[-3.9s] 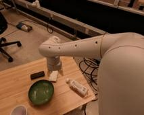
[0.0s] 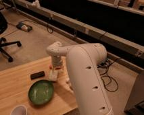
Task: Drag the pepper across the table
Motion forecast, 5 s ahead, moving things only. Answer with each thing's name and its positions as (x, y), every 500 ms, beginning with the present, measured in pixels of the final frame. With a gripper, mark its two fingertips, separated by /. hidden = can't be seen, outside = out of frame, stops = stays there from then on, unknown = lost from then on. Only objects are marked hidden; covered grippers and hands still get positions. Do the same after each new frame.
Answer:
red pepper: (56, 67) (56, 67) (56, 67) (56, 67) (56, 67) (56, 67) (56, 66) hidden hidden hidden (57, 64)
robot's right gripper: (54, 72)/(64, 70) (54, 73)/(64, 70) (52, 69)/(65, 66) (50, 68)/(62, 62) (49, 69)/(59, 61) (50, 68)/(60, 61) (50, 67)/(60, 61) (51, 67)/(58, 62) (54, 66)/(56, 65) (55, 65)/(55, 65) (55, 64)/(55, 64)

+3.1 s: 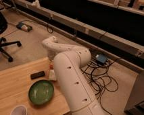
red pepper: (56, 66) hidden hidden hidden (57, 64) hidden hidden hidden hidden hidden (70, 60)
robot's right gripper: (50, 67)/(59, 62) (51, 67)/(58, 63) (55, 66)/(56, 65) (55, 65)/(55, 64) (54, 64)/(55, 64) (55, 63)/(56, 63) (58, 62)/(58, 62) (61, 62)/(61, 61) (63, 61)/(64, 61) (65, 61)/(66, 61) (67, 61)/(68, 60)

